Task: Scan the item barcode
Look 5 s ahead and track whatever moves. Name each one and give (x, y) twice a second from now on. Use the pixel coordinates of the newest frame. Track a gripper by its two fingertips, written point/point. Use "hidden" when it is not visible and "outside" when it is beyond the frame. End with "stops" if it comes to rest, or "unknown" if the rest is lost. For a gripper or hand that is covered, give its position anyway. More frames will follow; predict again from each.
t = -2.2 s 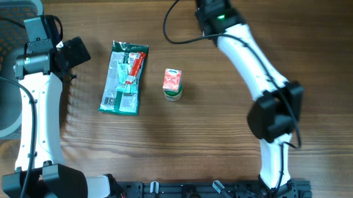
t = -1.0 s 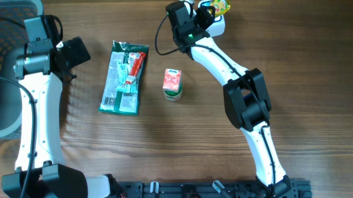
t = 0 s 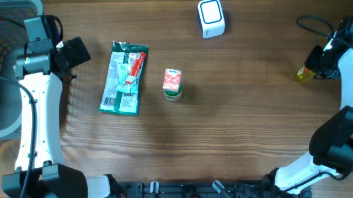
small pink tissue pack: (172, 80) (172, 80) (172, 80) (172, 80) (193, 80) (204, 89) (205, 90) (217, 91) (223, 90) (203, 83) (204, 87)
robot's right gripper: (309, 66)/(317, 70) (299, 65)/(323, 79) (211, 55)/(233, 55) (171, 88)/(178, 87) (200, 83)/(201, 83) (203, 91)/(213, 89) (196, 87)/(204, 86) (211, 92)/(218, 91) (219, 90)/(219, 90) (204, 82)/(205, 82) (205, 89)/(206, 90)

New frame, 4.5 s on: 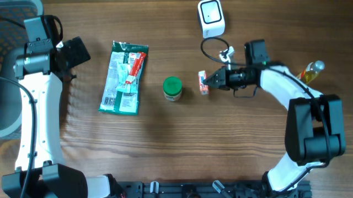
small pink tissue pack: (203, 83) (204, 87) (205, 91) stops
jar with green lid: (173, 89) (173, 89) (173, 89) (173, 89) (173, 89) hidden hidden (228, 91) stops
robot's right gripper: (204, 82)/(205, 82) (205, 89)/(206, 90) (206, 81)/(221, 91) (174, 63)/(203, 57) (158, 88)/(182, 85) (164, 90)/(180, 87) (217, 71)/(235, 68) (222, 88)/(247, 81) (219, 77)/(240, 90) (219, 79)/(237, 97) (224, 85)/(239, 96)

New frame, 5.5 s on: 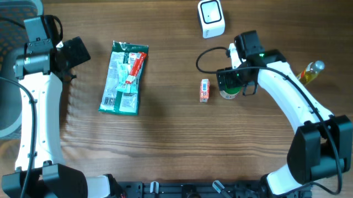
jar with green lid: (230, 87) (230, 87) (230, 87) (230, 87) (231, 87) (232, 87) (232, 87) (232, 87) (232, 87) (232, 87) (231, 34)
robot's right gripper: (220, 83)/(245, 79) (223, 84)/(242, 87) (223, 83)/(240, 86) (221, 86)/(245, 80) (224, 86)/(243, 88) (220, 86)/(245, 81) (218, 90)/(242, 87) (222, 91)/(241, 91) (223, 91)/(240, 91) (223, 90)/(240, 91) (224, 43)/(243, 40)

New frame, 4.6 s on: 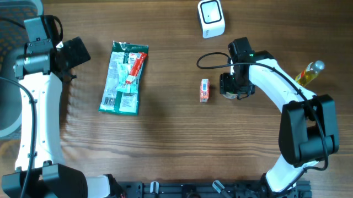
small pink tissue pack: (205, 91) (205, 91) (205, 91) (205, 91) (205, 91) (205, 91) (205, 91) (205, 91) (203, 91) (197, 91) (192, 92)
jar with green lid: (232, 87) (231, 21) (212, 8) hidden hidden hidden (272, 86) stops
robot's right gripper: (223, 90)/(240, 91) (220, 25)/(239, 21) outside outside outside (247, 80)/(266, 82) (258, 88)/(284, 95) (241, 55)/(251, 56) (216, 88)/(216, 88) (211, 89)/(211, 89) (192, 90)/(197, 90)

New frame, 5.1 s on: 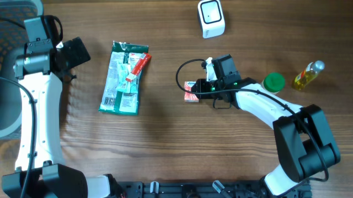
small pink tissue pack: (191, 92) (191, 92) (206, 84) (215, 79) hidden hidden hidden (230, 84) (234, 89) (240, 91) (246, 92)
robot's right gripper: (192, 89)/(198, 89) (195, 92)/(201, 93) (209, 86)/(209, 86) (243, 45)/(243, 45) (224, 15)/(224, 14) (210, 8)/(210, 8) (213, 9)/(213, 9) (234, 66)/(234, 66) (224, 89)/(232, 88) (225, 90)/(233, 90) (228, 91)/(236, 90)

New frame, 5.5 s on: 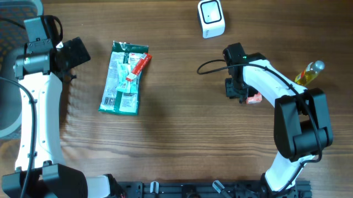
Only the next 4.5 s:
red stick sachet: (139, 67) (139, 67) (139, 67) (138, 67) (138, 67) (154, 75) (182, 90) (190, 92) stops
robot's left gripper: (52, 62)/(81, 51) (52, 62)/(81, 51) (52, 62)/(81, 51) (52, 62)/(81, 51) (52, 62)/(81, 51) (52, 62)/(81, 51) (52, 62)/(81, 51) (52, 62)/(81, 51) (50, 58)/(79, 46) (159, 70)/(159, 70)
robot's right gripper: (236, 95)/(245, 94) (180, 85)/(198, 90) (138, 74)/(151, 80) (135, 66)/(145, 73) (132, 72)/(138, 78) (137, 74)/(137, 74) (186, 97)/(186, 97) (199, 91)/(209, 86) (200, 96)/(214, 92) (202, 95)/(216, 92)

